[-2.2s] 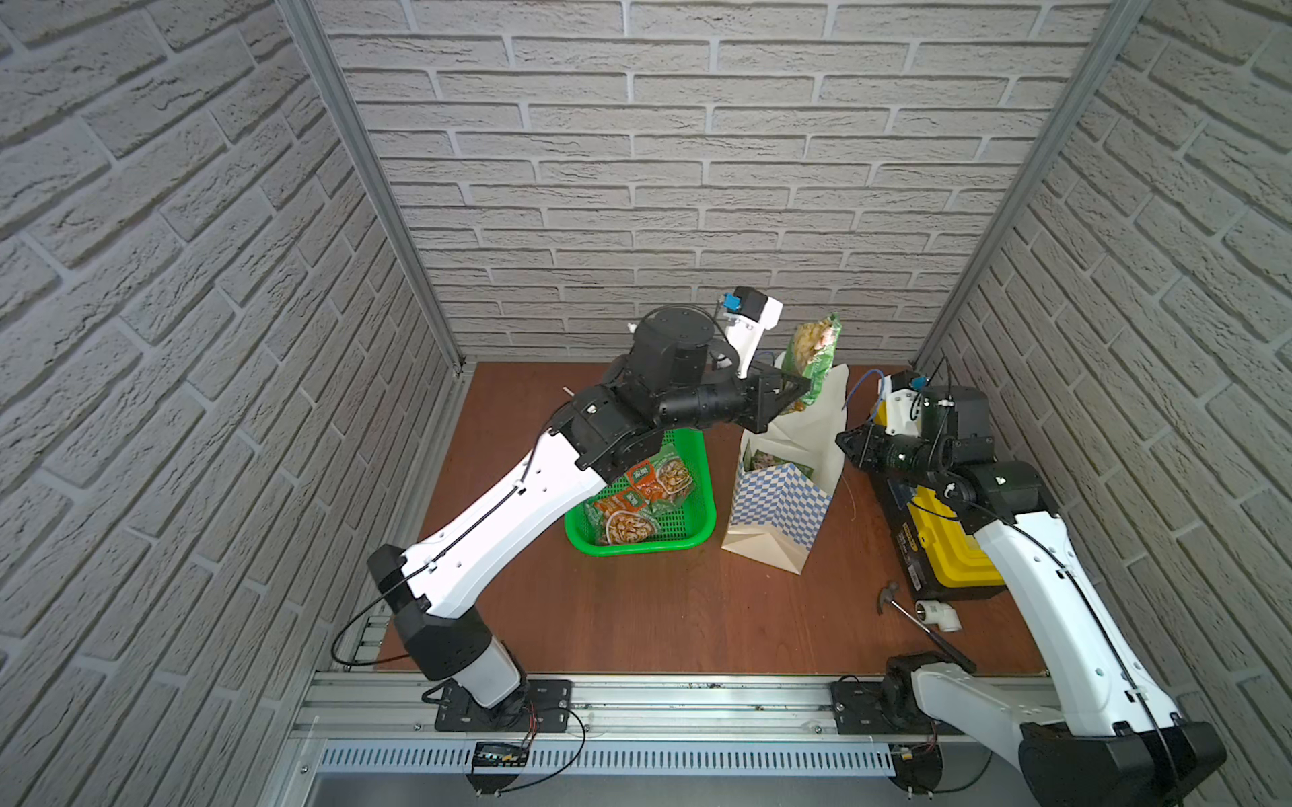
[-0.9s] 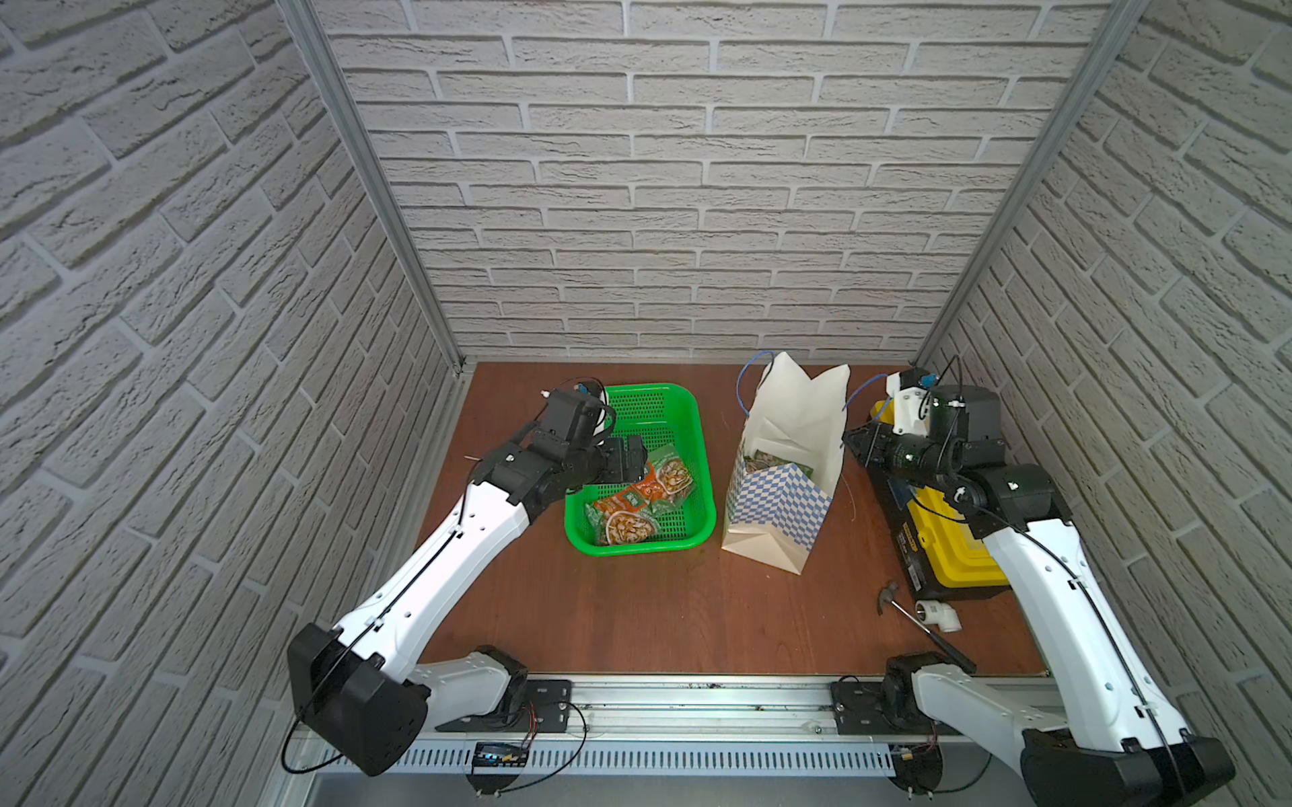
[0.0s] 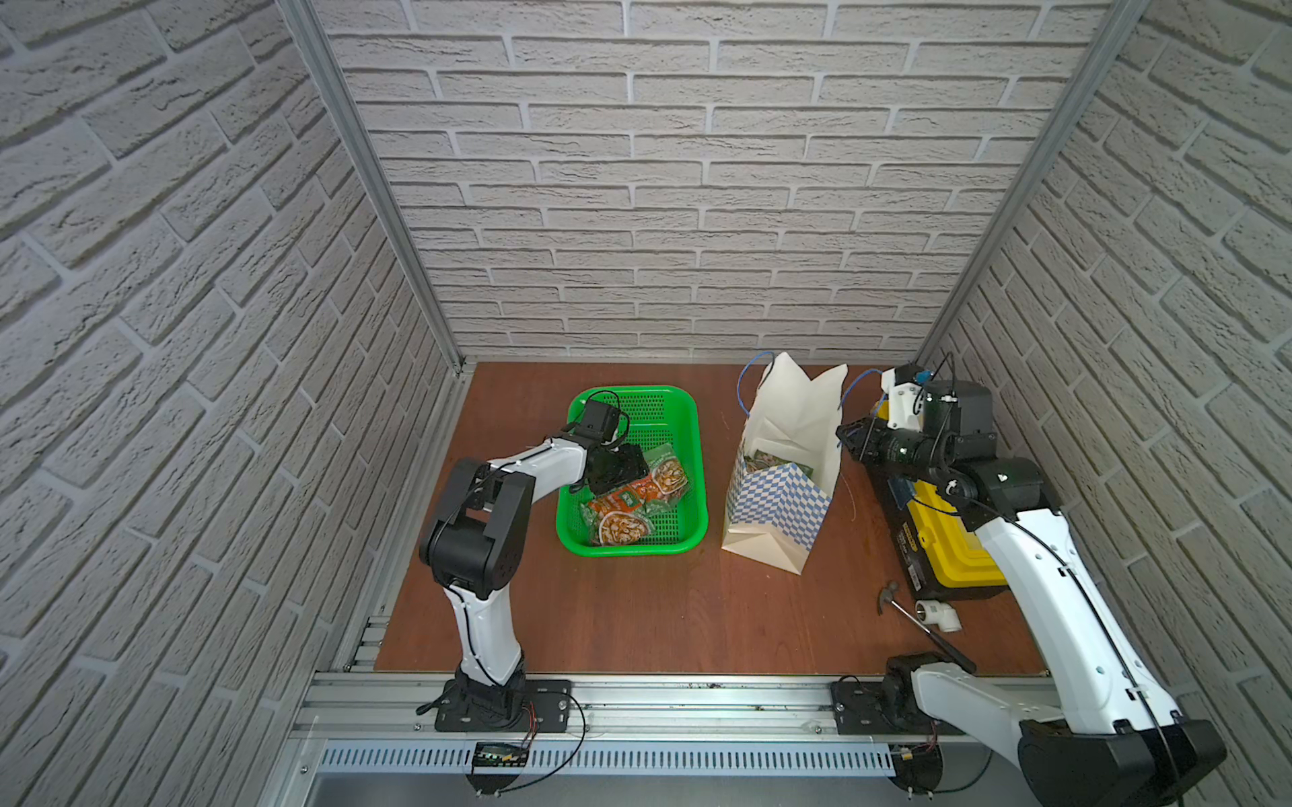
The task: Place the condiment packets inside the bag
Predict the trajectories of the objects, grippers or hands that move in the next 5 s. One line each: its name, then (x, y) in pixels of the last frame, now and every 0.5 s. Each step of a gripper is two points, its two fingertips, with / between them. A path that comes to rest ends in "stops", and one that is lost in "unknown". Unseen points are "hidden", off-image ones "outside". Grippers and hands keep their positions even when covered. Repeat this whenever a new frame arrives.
orange condiment packet: (656, 476) (664, 470) (644, 440) (683, 415) (730, 394) (793, 390) (811, 421) (778, 463) stops
left gripper: (644, 460)/(646, 474) (640, 454)/(640, 462) (646, 422)/(646, 430) (673, 400)/(671, 409) (716, 381)/(714, 389) (775, 376)/(773, 384) (809, 404)/(806, 413) (819, 406)/(809, 429) (786, 409)/(774, 441) (678, 453)/(671, 481) (653, 480)/(651, 509)

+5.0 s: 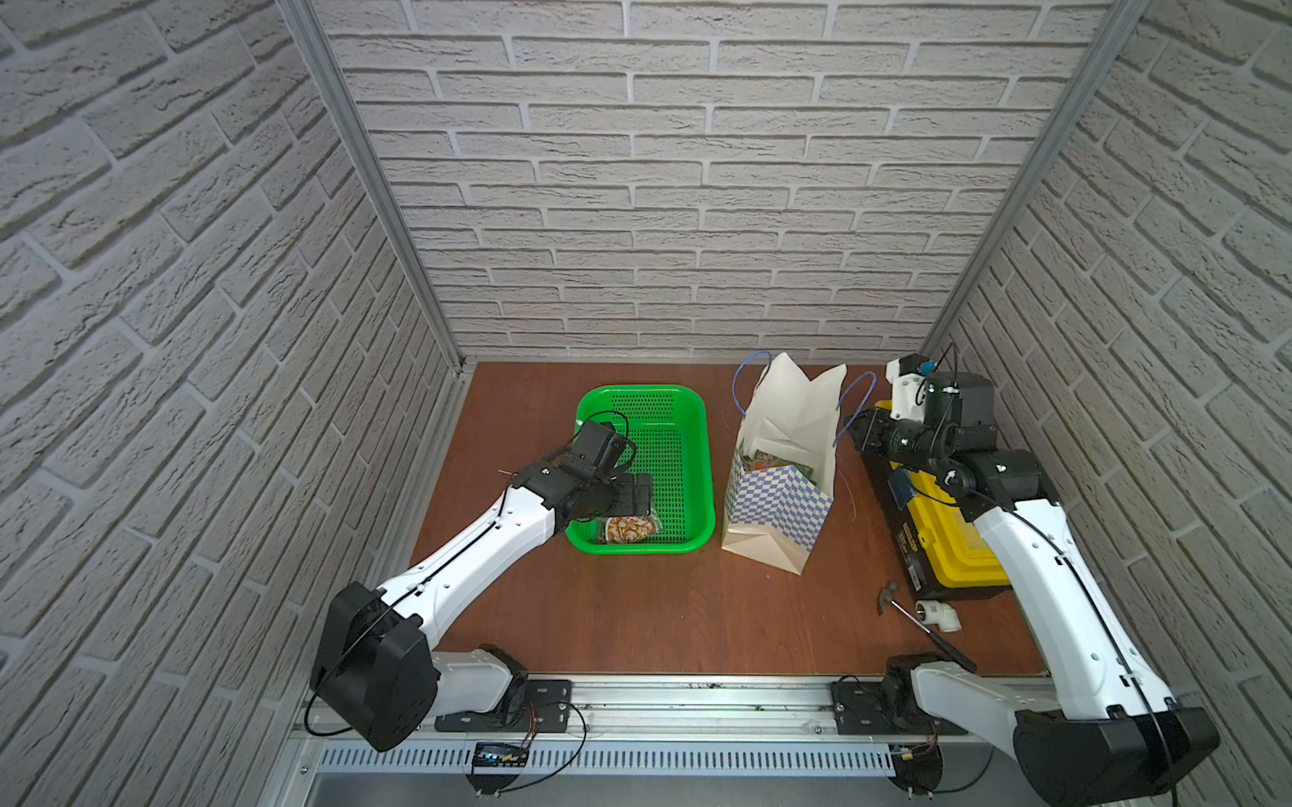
orange condiment packet: (626, 512) (633, 509) (649, 499) (655, 492) (657, 490) (660, 487) (658, 469) (659, 441) (692, 402) (772, 362) (792, 425)
left gripper: (652, 482)/(650, 510) (656, 493)/(654, 515) (667, 485)/(662, 505) (659, 467)/(653, 479) (648, 478)/(646, 491) (648, 474)/(646, 484) (648, 452)/(648, 460) (645, 431)/(644, 439) (673, 400)/(671, 408) (749, 361)/(747, 369) (802, 397)/(797, 413)
right gripper: (850, 418)/(850, 432) (854, 421)/(855, 447) (860, 433)/(865, 461) (860, 434)/(866, 462) (860, 434)/(866, 462) (860, 434)/(866, 463) (858, 437)/(866, 465) (857, 441)/(865, 470) (867, 447)/(873, 481) (895, 456)/(896, 498) (906, 464)/(906, 508)

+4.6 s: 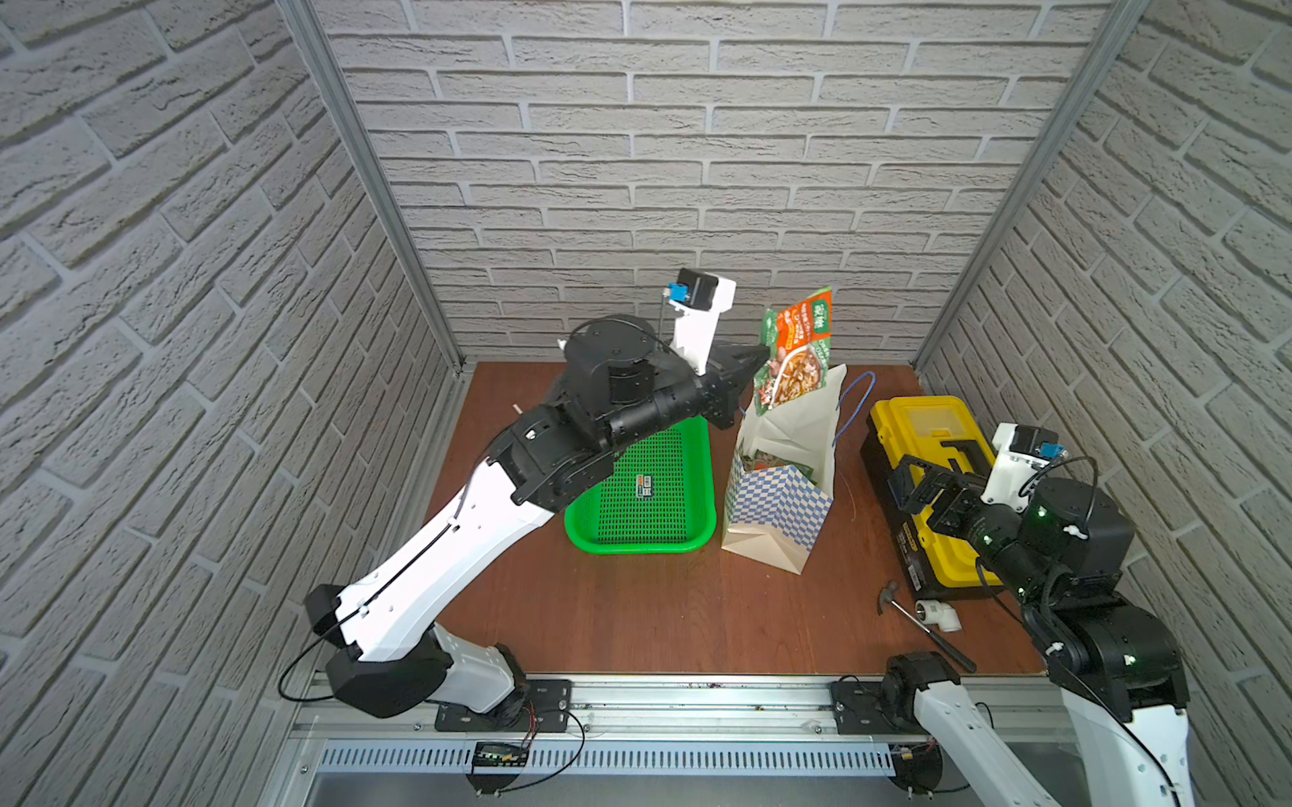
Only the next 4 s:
orange condiment packet: (793, 351) (788, 440) (777, 472) stops
left gripper: (769, 351)/(767, 359) (805, 405)/(798, 423) (780, 424)/(767, 453) (676, 447)/(668, 483) (575, 470)/(542, 486) (535, 483)/(482, 489) (535, 481)/(480, 487) (545, 476)/(489, 479) (553, 472)/(497, 472)
right gripper: (902, 458)/(902, 502) (904, 465)/(905, 509) (896, 470)/(899, 512) (889, 482)/(888, 525) (858, 498)/(856, 534) (843, 502)/(841, 533) (842, 498)/(852, 518) (842, 488)/(874, 494) (842, 480)/(890, 474)

